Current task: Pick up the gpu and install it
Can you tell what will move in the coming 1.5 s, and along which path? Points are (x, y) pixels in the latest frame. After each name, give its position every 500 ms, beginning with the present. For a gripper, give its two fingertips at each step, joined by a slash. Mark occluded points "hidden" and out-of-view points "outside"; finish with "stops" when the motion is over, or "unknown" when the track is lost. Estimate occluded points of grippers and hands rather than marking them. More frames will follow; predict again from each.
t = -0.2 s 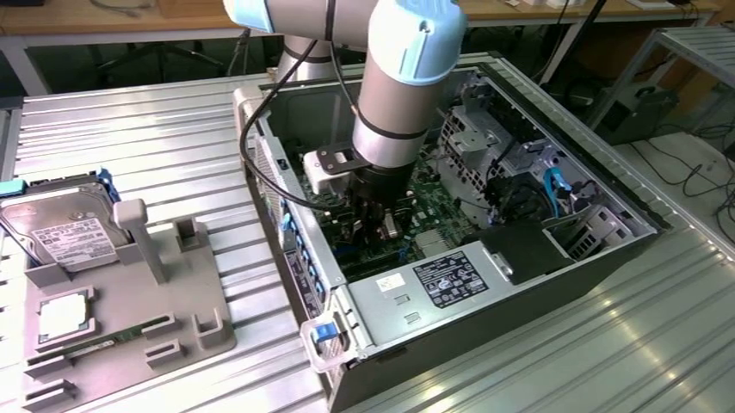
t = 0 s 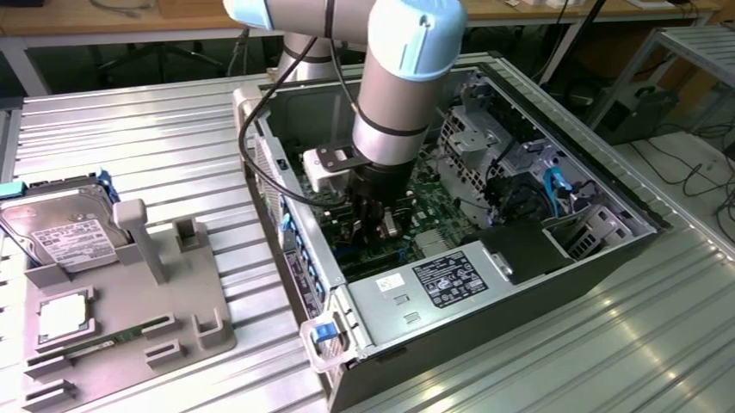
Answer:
black graphics card: (372, 257) (375, 248) (378, 237) (381, 226)
gripper: (359, 231)/(365, 245) (361, 222)/(368, 236) (364, 212)/(371, 226) (368, 197)/(375, 212)

